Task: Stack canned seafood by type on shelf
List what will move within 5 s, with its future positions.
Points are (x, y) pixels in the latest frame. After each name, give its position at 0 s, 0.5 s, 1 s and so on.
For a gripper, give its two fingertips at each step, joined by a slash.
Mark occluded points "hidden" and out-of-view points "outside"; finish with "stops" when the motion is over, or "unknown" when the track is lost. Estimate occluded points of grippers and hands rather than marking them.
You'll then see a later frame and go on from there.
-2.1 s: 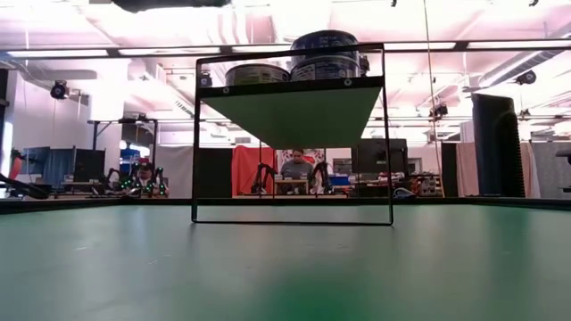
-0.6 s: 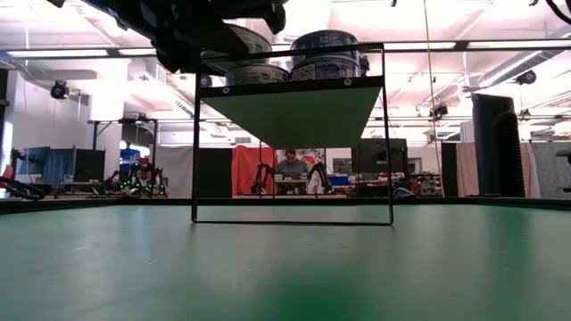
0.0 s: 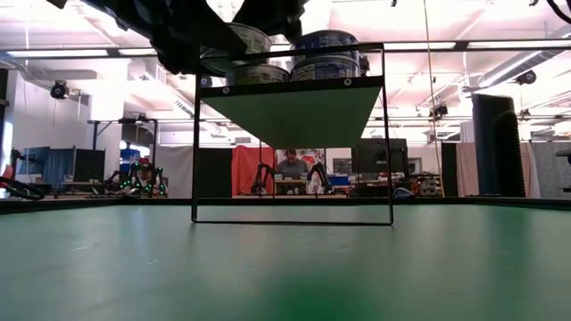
green-label seafood can: (236, 47) (241, 45) (242, 47) (243, 43) (243, 39) (239, 40) (247, 44) (250, 37) (254, 35) (255, 45) (255, 48)
left gripper: (246, 48)/(232, 61) (254, 47)/(239, 58) (256, 50)/(241, 60) (259, 43)/(243, 55) (259, 37)/(243, 50) (255, 39)/(241, 52) (264, 46)/(248, 56) (260, 39)/(247, 52) (263, 37)/(250, 50) (264, 48)/(250, 59) (262, 52)/(250, 62)

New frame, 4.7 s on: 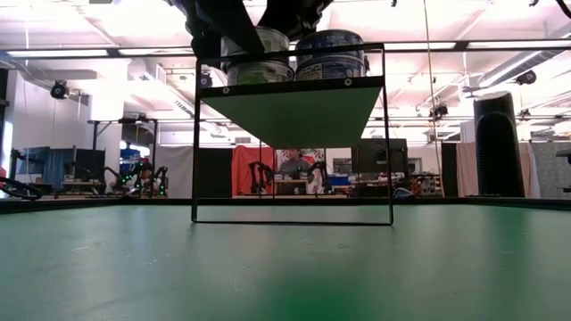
green-label seafood can: (255, 49) (254, 48) (254, 47) (253, 46) (251, 46) (246, 46) (244, 44) (242, 42) (241, 40) (243, 41) (246, 42)
left gripper: (264, 53)/(251, 62) (261, 51)/(249, 62) (258, 49)/(247, 61) (257, 49)/(247, 61) (255, 49)/(245, 61) (248, 51)/(240, 61) (244, 49)/(237, 60) (242, 47)/(235, 58) (241, 45)/(234, 56) (244, 45)/(237, 57) (247, 45)/(239, 57)

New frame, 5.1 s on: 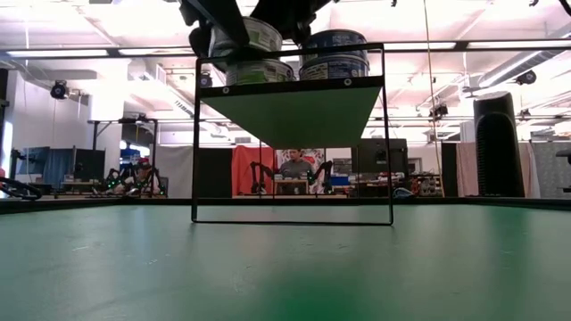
green-label seafood can: (246, 42) (243, 48) (238, 48) (236, 39) (230, 24) (224, 11) hidden hidden hidden hidden (242, 10)
left gripper: (247, 45)/(240, 57) (245, 54)/(238, 64) (238, 55)/(233, 64) (233, 45)/(229, 55) (223, 18)/(225, 34) (216, 3)/(219, 18) outside outside outside outside (190, 0)/(192, 13)

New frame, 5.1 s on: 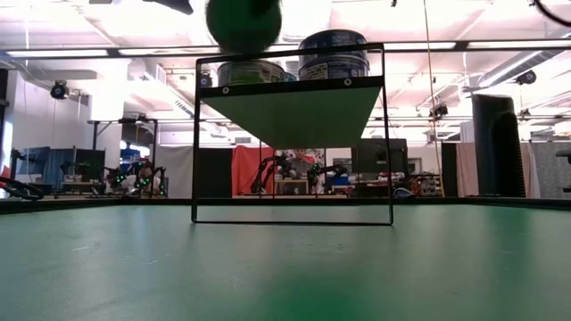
green-label seafood can: (244, 21) (252, 32) (244, 37) (247, 43) (249, 49) (251, 55) stops
left gripper: (190, 0)/(193, 13) outside outside outside outside outside outside outside (162, 31)/(170, 40) (161, 91)/(172, 106) (174, 83)/(182, 106)
right gripper: (252, 12)/(252, 27) (261, 30)/(260, 41) (254, 34)/(255, 44) (255, 32)/(262, 34) (255, 31)/(269, 25) (255, 29)/(277, 16) outside outside outside (426, 61)/(437, 69) (414, 91)/(421, 95)

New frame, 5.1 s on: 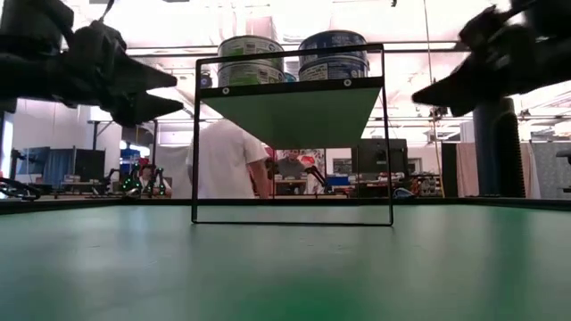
left gripper: (177, 81)/(184, 106) (161, 78)/(175, 99) (144, 60)/(170, 87) (144, 75)/(170, 94) (147, 40)/(171, 63) (168, 30)/(185, 54) (194, 30)/(202, 54) (185, 62)/(194, 80) (176, 95)/(187, 107) (164, 88)/(177, 102) (152, 81)/(166, 97)
right gripper: (412, 97)/(418, 101) (447, 72)/(451, 76) (439, 86)/(442, 90) (435, 102)/(438, 107) stops

